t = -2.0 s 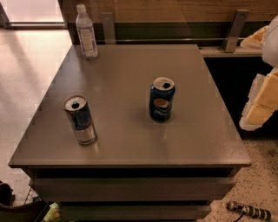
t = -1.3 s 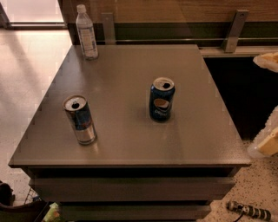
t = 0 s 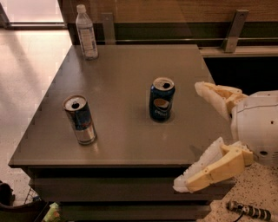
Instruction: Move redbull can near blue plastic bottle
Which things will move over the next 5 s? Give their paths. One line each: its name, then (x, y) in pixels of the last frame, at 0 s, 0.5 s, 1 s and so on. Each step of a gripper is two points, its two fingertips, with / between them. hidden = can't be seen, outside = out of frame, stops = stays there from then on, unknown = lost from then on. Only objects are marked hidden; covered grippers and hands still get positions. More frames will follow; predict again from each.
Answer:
Red Bull can: (80, 120) (80, 120) (80, 120) (80, 120) (80, 120) (80, 120) (80, 120) (80, 120) (78, 121) (76, 121) (75, 115)
robot gripper: (196, 85)/(176, 187) (192, 89)/(170, 190) (160, 103)/(129, 201) (127, 109)/(90, 201) (117, 98)/(80, 178) (112, 91)/(73, 162) (108, 93)/(64, 157) (98, 96)/(56, 152) (87, 103)/(58, 139) (81, 107)/(61, 127) (79, 102)/(61, 122)

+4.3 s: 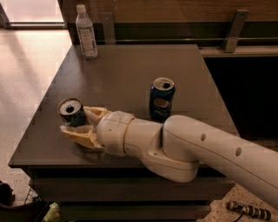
Red Bull can: (76, 123) (75, 117) (74, 112) (77, 102) (90, 85) (102, 69) (111, 55) (111, 47) (109, 46) (108, 48) (106, 47)
robot gripper: (81, 109)/(62, 129) (80, 104)/(61, 124) (78, 98)/(60, 119) (81, 89)/(64, 110) (92, 72)/(78, 92) (103, 56)/(91, 76) (113, 43)/(101, 61) (114, 36)/(102, 51) (112, 36)/(99, 48) (111, 39)/(99, 50) (109, 39)/(96, 48)

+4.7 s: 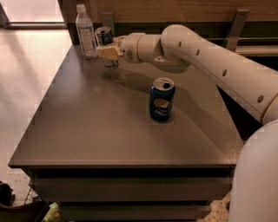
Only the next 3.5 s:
Red Bull can: (107, 48) (105, 46) (108, 47) (113, 48) stops
robot gripper: (109, 39)/(97, 49) (108, 39)/(96, 47) (111, 39)/(99, 47) (116, 40)/(105, 48) (118, 41)/(106, 49) (118, 41)/(106, 49) (118, 41)/(106, 49) (127, 39)/(99, 57)

